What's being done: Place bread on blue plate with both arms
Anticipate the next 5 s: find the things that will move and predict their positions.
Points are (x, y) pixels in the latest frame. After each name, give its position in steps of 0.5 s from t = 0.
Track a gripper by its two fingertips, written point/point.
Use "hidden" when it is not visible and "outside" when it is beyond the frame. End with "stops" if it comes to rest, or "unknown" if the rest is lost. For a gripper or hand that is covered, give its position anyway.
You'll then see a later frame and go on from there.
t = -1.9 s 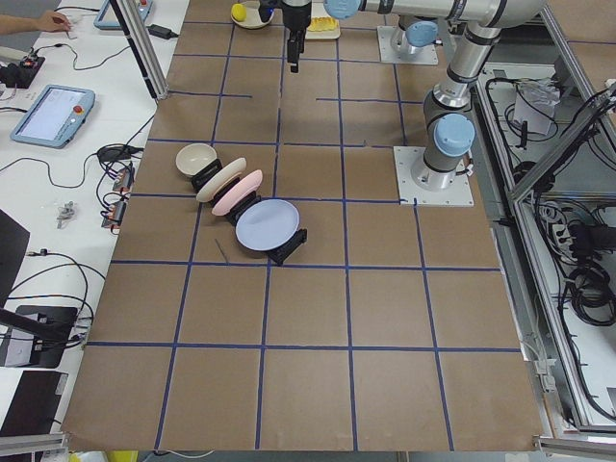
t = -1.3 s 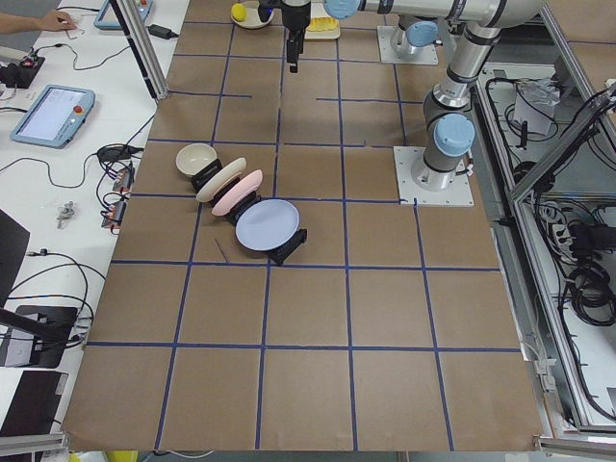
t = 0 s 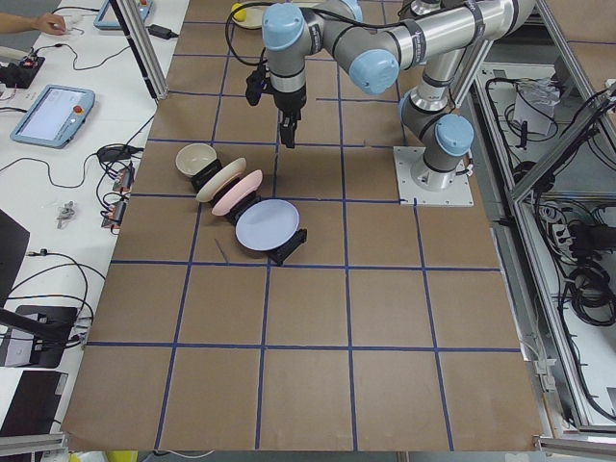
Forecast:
blue plate: (268, 224) (268, 224) (268, 224) (268, 224) (268, 224) (268, 224) (268, 224) hidden hidden hidden (308, 142)
robot's left gripper: (291, 147)/(297, 122) (291, 189)/(296, 160) (273, 220)/(279, 190) (248, 248)/(255, 219) (248, 255)/(253, 226) (252, 254)/(257, 228) (256, 248)/(258, 235) (257, 240)/(257, 237) (262, 233)/(263, 230) (275, 212)/(276, 209) (295, 171)/(295, 168)
robot's right gripper: outside outside (305, 9)/outside (317, 20)/(312, 10) (319, 23)/(316, 14) (323, 28)/(320, 20) (324, 30)/(322, 24) (322, 22)/(322, 20) outside outside outside

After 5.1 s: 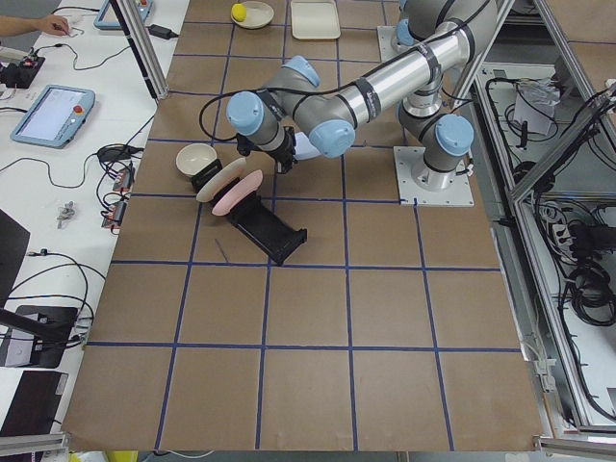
blue plate: (308, 142) hidden hidden hidden hidden hidden hidden (277, 92) stops
yellow bread: hidden hidden hidden hidden hidden (299, 35) (291, 55) (283, 75) (282, 81) (280, 85) (279, 87)
robot's left gripper: (295, 161)/(296, 158) (290, 121)/(290, 119) (279, 105)/(280, 102) (277, 99)/(277, 97) (275, 99)/(275, 97) (271, 100)/(272, 94) (263, 108)/(265, 86) (274, 109)/(275, 88) (281, 86)/(284, 67) (294, 71)/(297, 52) (297, 71)/(301, 52)
robot's right gripper: outside outside outside (314, 4)/(313, 3) (310, 19)/(310, 18) (302, 40)/(301, 38) (294, 53)/(293, 52) (283, 78)/(283, 77) (283, 86)/(283, 84) (284, 89)/(283, 80) (283, 86)/(281, 75)

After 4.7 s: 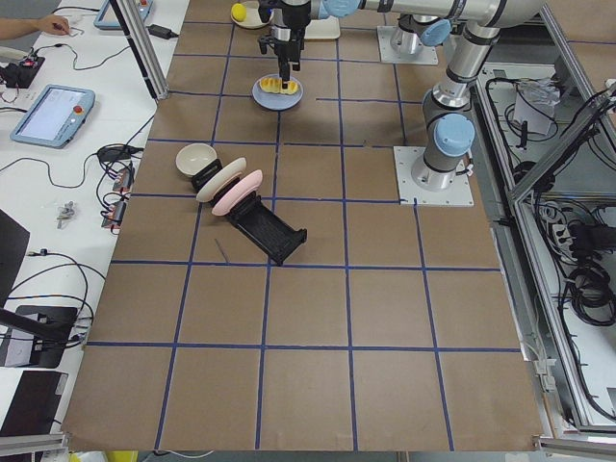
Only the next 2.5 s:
robot's right gripper: (285, 89)/(283, 78) (279, 80)/(277, 68) (265, 41)/(264, 27) outside outside outside

